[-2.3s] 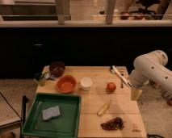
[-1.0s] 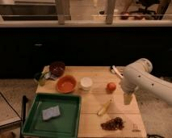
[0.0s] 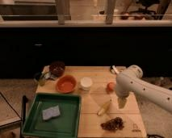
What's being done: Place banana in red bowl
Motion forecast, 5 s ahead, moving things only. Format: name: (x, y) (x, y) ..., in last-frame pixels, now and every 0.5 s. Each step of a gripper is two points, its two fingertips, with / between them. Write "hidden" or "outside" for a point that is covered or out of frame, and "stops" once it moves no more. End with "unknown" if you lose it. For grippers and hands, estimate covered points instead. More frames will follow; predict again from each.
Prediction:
yellow banana: (105, 108) (105, 108) (105, 108) (105, 108) (105, 108) (105, 108) (105, 108) (105, 108) (105, 108) (104, 108) (103, 105)
robot's right gripper: (121, 109)/(113, 91) (118, 111)/(111, 93) (116, 113)/(108, 95) (114, 113)/(106, 96) (113, 113)/(105, 96) (112, 113)/(104, 96) (111, 113)/(104, 96) (112, 113)/(105, 96) (112, 112)/(106, 98) (110, 107)/(108, 101) (110, 103)/(109, 101)

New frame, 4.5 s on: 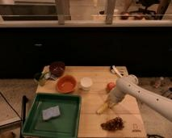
yellow banana: (104, 108) (103, 105) (101, 100) (98, 95) (96, 92) (94, 90) (91, 88) (89, 87) (87, 86) (86, 86) (83, 85)
robot's right gripper: (110, 107)/(108, 101) (110, 103)/(109, 101) (109, 99)/(108, 96) (107, 94)/(106, 91) (103, 91)/(102, 88) (101, 88)/(100, 86) (99, 86)/(98, 84) (96, 84)/(94, 82) (93, 83)/(92, 81) (94, 83)/(93, 80) (93, 82)/(92, 79)

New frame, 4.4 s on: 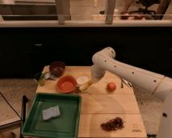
yellow banana: (86, 86) (84, 85) (81, 85) (79, 85) (77, 85) (75, 84) (72, 84) (70, 84) (68, 84) (67, 85) (66, 86)
robot's right gripper: (94, 83)/(93, 81) (94, 82)/(92, 80) (92, 81)/(91, 79) (90, 80)/(88, 77) (87, 78)/(85, 76) (80, 79)/(78, 77) (78, 80)/(76, 78) (76, 80)/(74, 78) (74, 81)/(72, 79) (72, 82)/(70, 80) (71, 83)/(69, 81)

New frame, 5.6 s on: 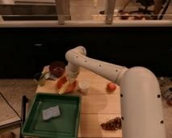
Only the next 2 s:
robot's right gripper: (70, 84)/(68, 82) (70, 84)/(68, 83) (73, 86)/(66, 80) (76, 86)/(63, 76) (76, 85)/(63, 76)

